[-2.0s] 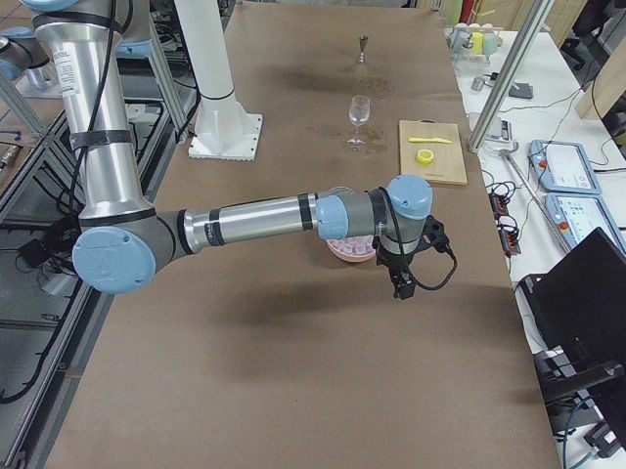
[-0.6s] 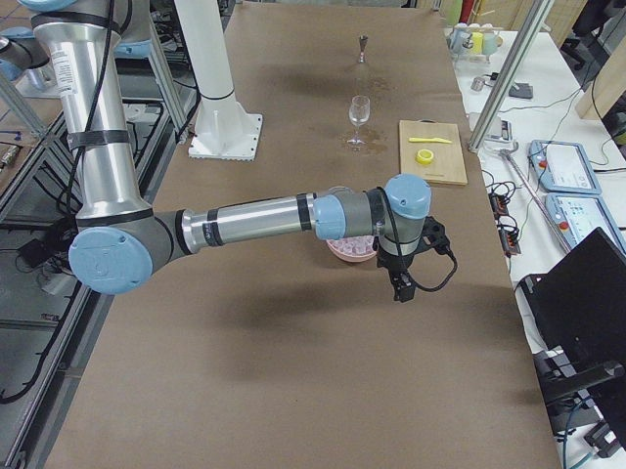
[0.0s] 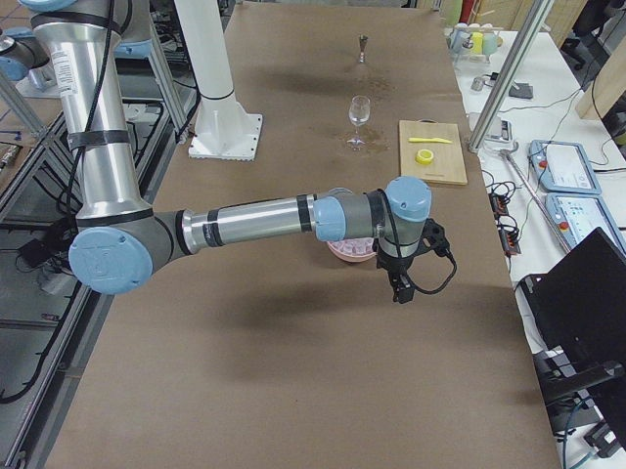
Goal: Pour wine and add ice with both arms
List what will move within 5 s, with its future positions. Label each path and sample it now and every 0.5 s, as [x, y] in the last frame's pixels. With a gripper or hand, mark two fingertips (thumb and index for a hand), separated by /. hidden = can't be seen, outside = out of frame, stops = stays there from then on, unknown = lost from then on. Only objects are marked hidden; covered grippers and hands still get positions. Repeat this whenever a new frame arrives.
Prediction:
robot's left gripper: outside outside/[339, 1] outside/[337, 2] outside/[348, 3] [354, 13]/[352, 18] [352, 26]/[349, 31] [352, 33]/[349, 41] [356, 35]/[353, 43] [358, 40]/[355, 49] [362, 50]/[359, 60] [363, 53]/[360, 61]
robot's right gripper: [381, 269]/[397, 299] [381, 269]/[397, 300] [380, 268]/[396, 299] [380, 268]/[395, 299] [379, 265]/[395, 295] [379, 262]/[395, 292] [380, 260]/[395, 290] [379, 253]/[395, 283] [377, 248]/[393, 278] stops

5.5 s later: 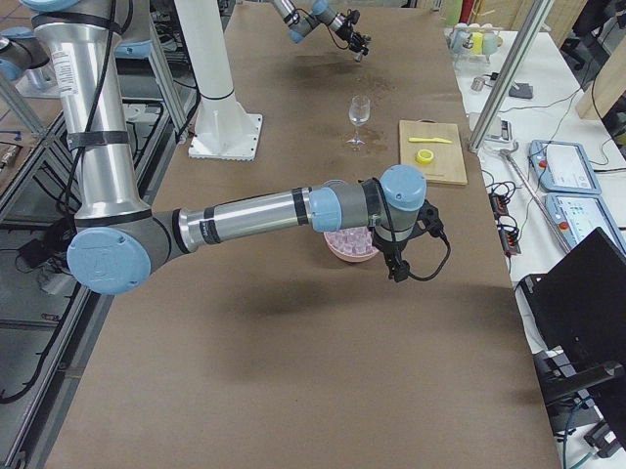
steel jigger: [362, 49] [362, 58] [362, 67] [361, 76] [357, 84] [357, 85] [359, 84] [362, 83] stops
robot's left gripper: [364, 56]/[363, 59] [369, 54]/[368, 57] [376, 58]/[375, 60] [365, 83]/[363, 86] [360, 96]/[357, 100] [361, 96]/[357, 100] [365, 91]/[362, 96] [370, 89]/[366, 93] [371, 89]/[367, 93] [370, 87]/[367, 91] [370, 84]/[366, 88]

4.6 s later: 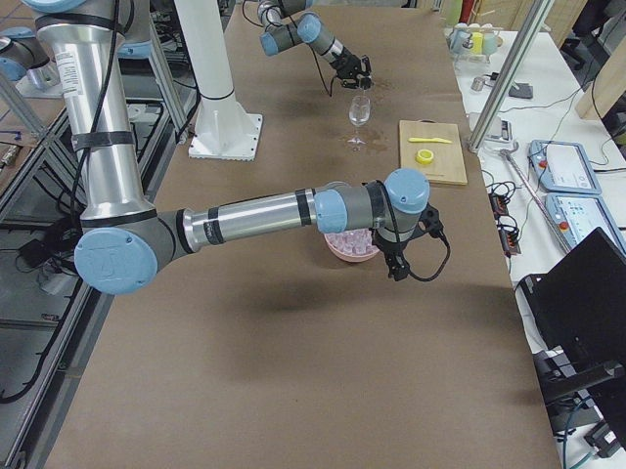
steel jigger: [364, 81] [364, 81] [365, 81] [367, 75] [369, 66] [372, 57] [372, 50] [373, 43] [372, 44] [372, 47] [372, 50]
robot's left gripper: [370, 86]/[366, 90] [370, 83]/[366, 87] [371, 83]/[366, 86] [371, 79]/[366, 83] [374, 72]/[370, 76] [376, 63]/[373, 68] [377, 50]/[375, 54] [374, 51]/[372, 53] [372, 50]/[370, 52] [371, 50]/[369, 53] [370, 46]/[364, 54]
robot's right gripper: [376, 245]/[392, 275] [376, 246]/[392, 275] [376, 246]/[392, 275] [375, 243]/[390, 273] [375, 239]/[392, 267] [377, 235]/[394, 263] [378, 232]/[398, 259] [376, 227]/[396, 252] stops

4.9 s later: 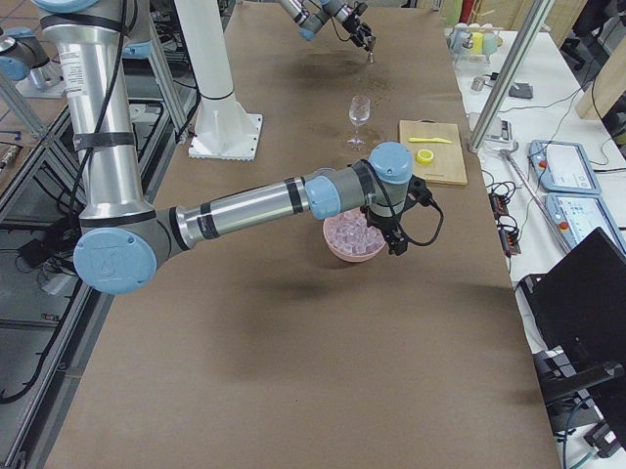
clear ice cube: [355, 233] [355, 233] [355, 233] [355, 233] [355, 233] [355, 233] hidden hidden [355, 232] [360, 225] [361, 177]
robot's left gripper: [371, 47]/[366, 54] [370, 41]/[364, 48] [368, 21]/[363, 27] [359, 9]/[357, 13] outside/[350, 5] outside/[343, 3] stops
robot's right gripper: [372, 227]/[392, 252] [370, 228]/[391, 252] [370, 227]/[391, 252] [371, 224]/[391, 248] [372, 209]/[390, 233] [355, 216]/[368, 240] [346, 219]/[355, 241] [345, 230]/[351, 247] [348, 226]/[350, 231] [352, 218]/[354, 224] [356, 182]/[358, 189]

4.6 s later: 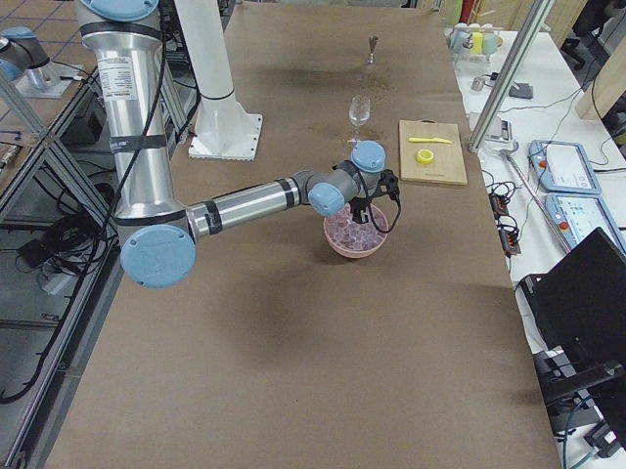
clear ice cube: [361, 224] [360, 163] [360, 110] [360, 93] [360, 93] [360, 94] [360, 101] hidden hidden [359, 117] [359, 117]
robot's right gripper: [353, 214]/[355, 220] [358, 165]/[360, 171] [357, 105]/[358, 110] [360, 87]/[360, 91] [361, 86]/[360, 91] [360, 89]/[360, 94] [362, 87]/[361, 97] [362, 92]/[362, 112] [369, 142]/[374, 165] [372, 225]/[383, 252] [376, 275]/[388, 307]

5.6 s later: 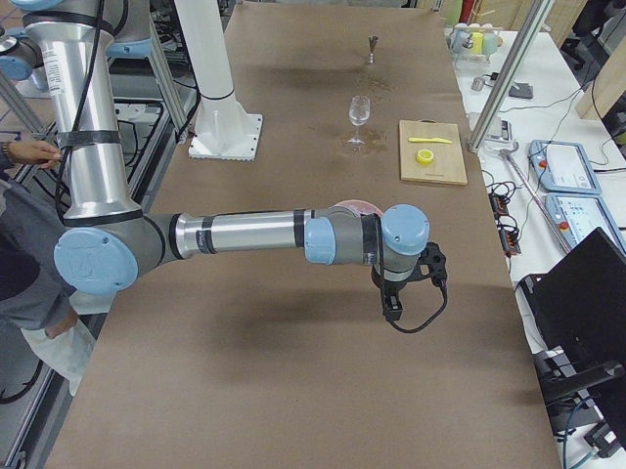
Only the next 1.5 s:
hand on the right: [72, 320]/[53, 336] outside outside [146, 79]/[140, 85]

